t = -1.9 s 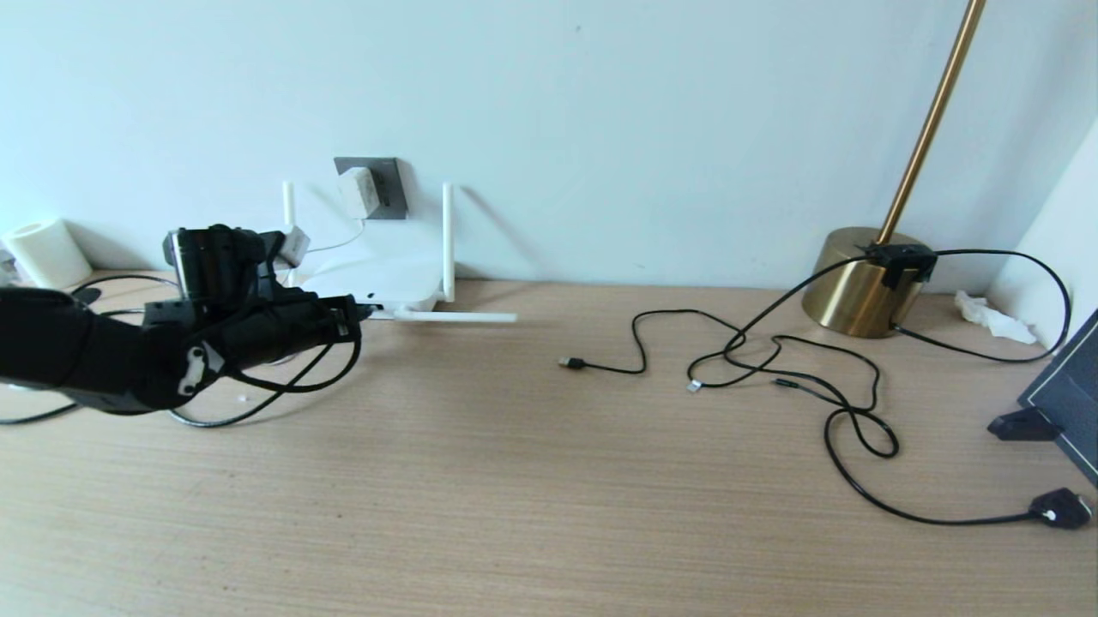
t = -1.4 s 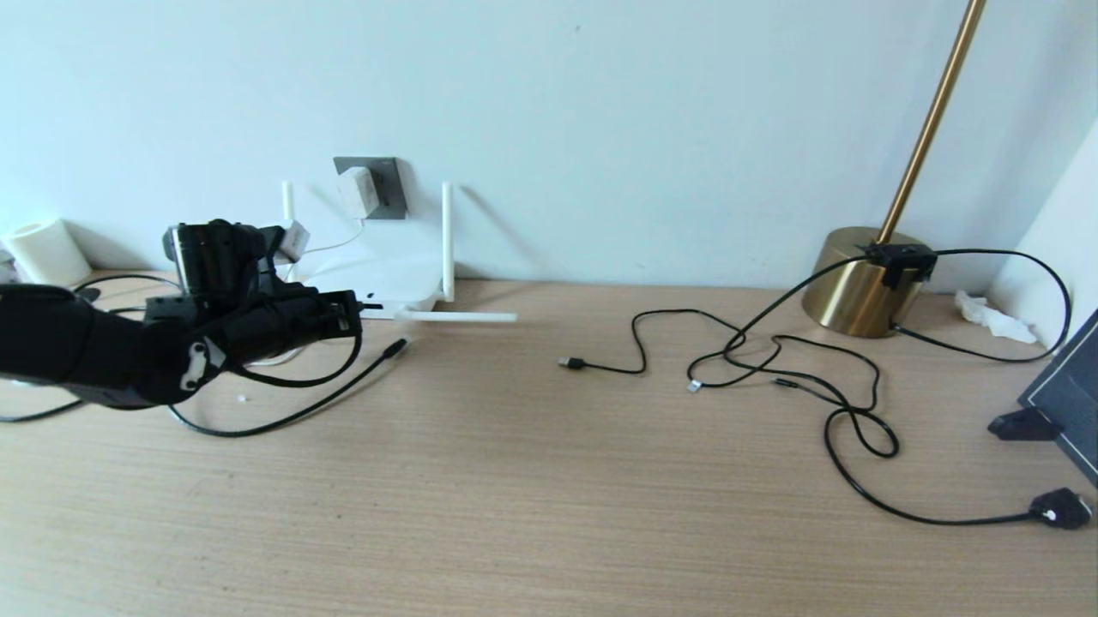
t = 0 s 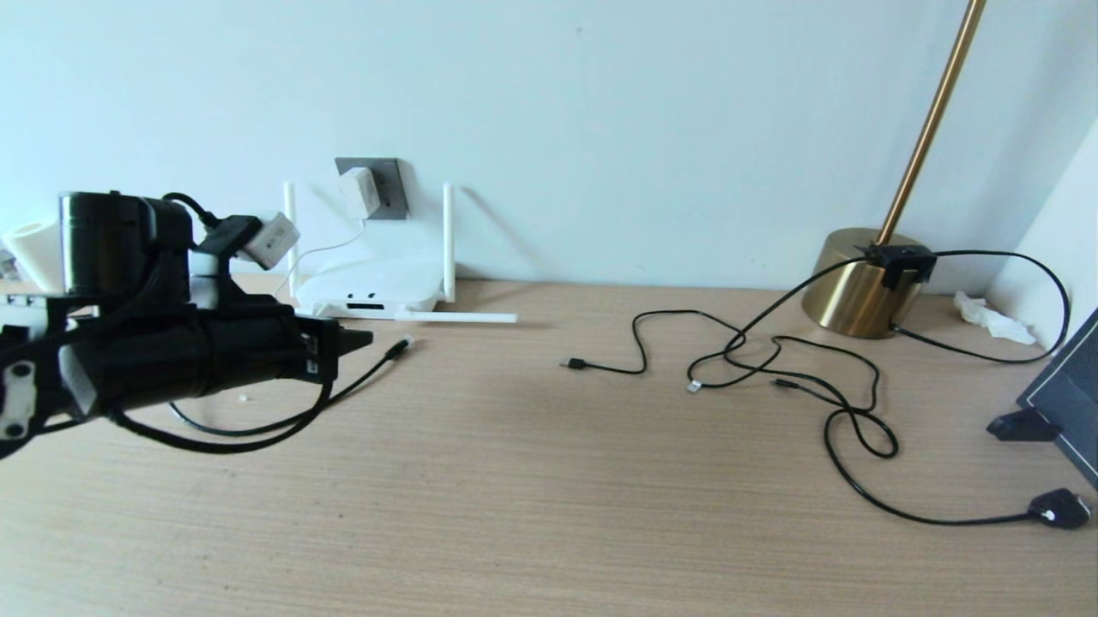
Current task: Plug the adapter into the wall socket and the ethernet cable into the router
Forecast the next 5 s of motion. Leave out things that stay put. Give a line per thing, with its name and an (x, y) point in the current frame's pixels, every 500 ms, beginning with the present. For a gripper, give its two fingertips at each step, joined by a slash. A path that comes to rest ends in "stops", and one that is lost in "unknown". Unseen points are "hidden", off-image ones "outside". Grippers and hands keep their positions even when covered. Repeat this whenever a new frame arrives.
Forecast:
black ethernet cable: (196, 374) (196, 374) (196, 374) (196, 374) (196, 374) (196, 374) (196, 374) (194, 376) (190, 380) (187, 387) (182, 396)
robot's left gripper: (327, 329)/(355, 333) (314, 356)/(369, 392) (337, 320)/(398, 369) (338, 311)/(398, 366) (324, 301)/(384, 361) (328, 304)/(386, 364) (336, 306)/(392, 364) (351, 327)/(383, 361) (364, 357)/(366, 359) (358, 359)/(360, 361) (358, 385)/(362, 385)

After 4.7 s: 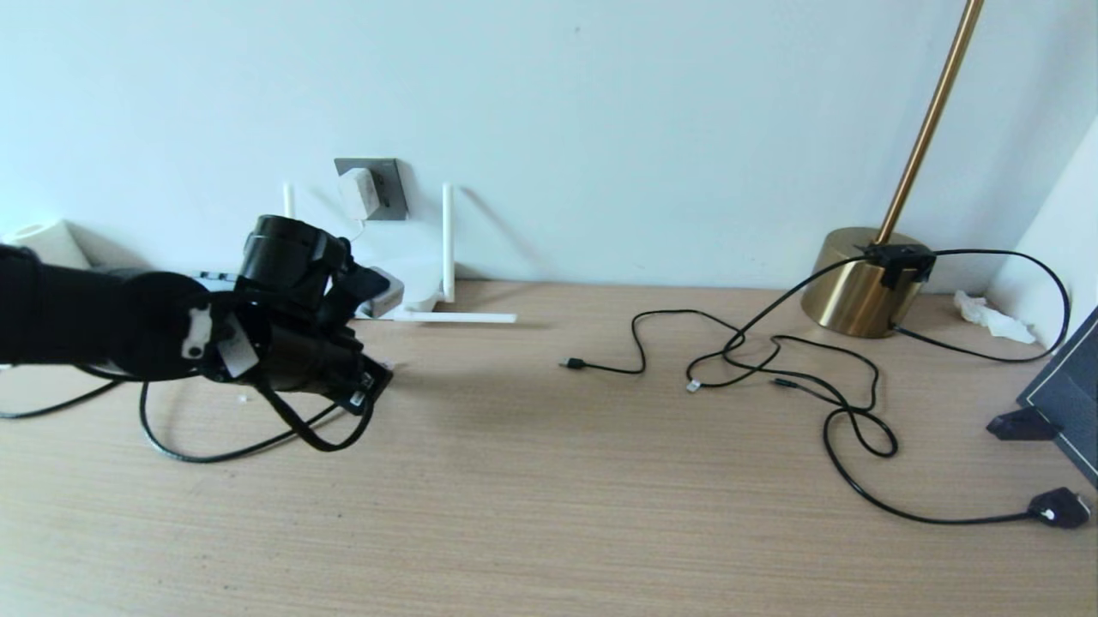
black ethernet cable: (185, 389) (181, 400) (181, 403) (179, 398) (175, 392) (172, 387) (175, 381) (177, 376) (178, 371) stops
robot's left gripper: (359, 369)/(361, 371) (358, 382)/(361, 382) (359, 357)/(362, 356) (360, 356)/(363, 356) (344, 343)/(347, 343) (341, 337)/(344, 337) (349, 332)/(352, 332) (356, 329)/(359, 329) (359, 323)/(362, 323) stops

